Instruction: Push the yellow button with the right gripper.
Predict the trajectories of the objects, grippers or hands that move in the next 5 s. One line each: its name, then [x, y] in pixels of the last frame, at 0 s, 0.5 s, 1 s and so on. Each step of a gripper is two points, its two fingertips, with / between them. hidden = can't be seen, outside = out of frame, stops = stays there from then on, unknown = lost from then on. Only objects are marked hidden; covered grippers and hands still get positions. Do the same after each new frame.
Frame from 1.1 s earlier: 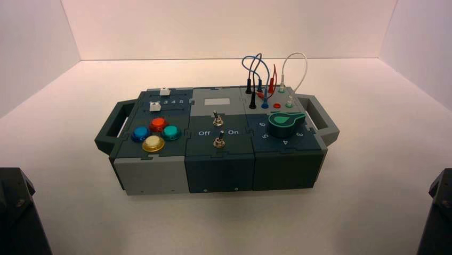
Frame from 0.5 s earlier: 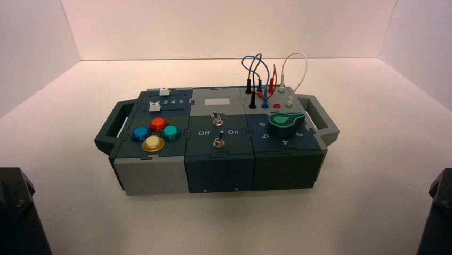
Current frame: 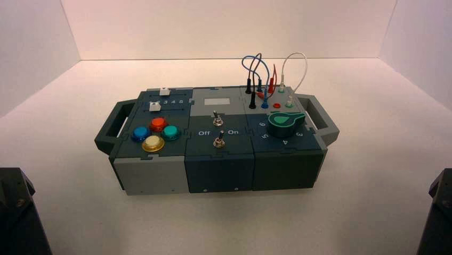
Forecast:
robot's left gripper: outside [100, 42]/[100, 42] [162, 83]/[162, 83] [163, 79]/[163, 79] [159, 79]/[159, 79] [153, 76]/[153, 76] [124, 69]/[124, 69] [24, 29]/[24, 29] [15, 28]/[15, 28] stops
robot's right gripper: outside outside [288, 24]/[288, 24] [285, 33]/[285, 33] [284, 36]/[284, 36] [277, 37]/[277, 37] [244, 51]/[244, 51] [166, 91]/[166, 91] [153, 124]/[154, 124] [151, 143]/[152, 143] [150, 145]/[150, 145]

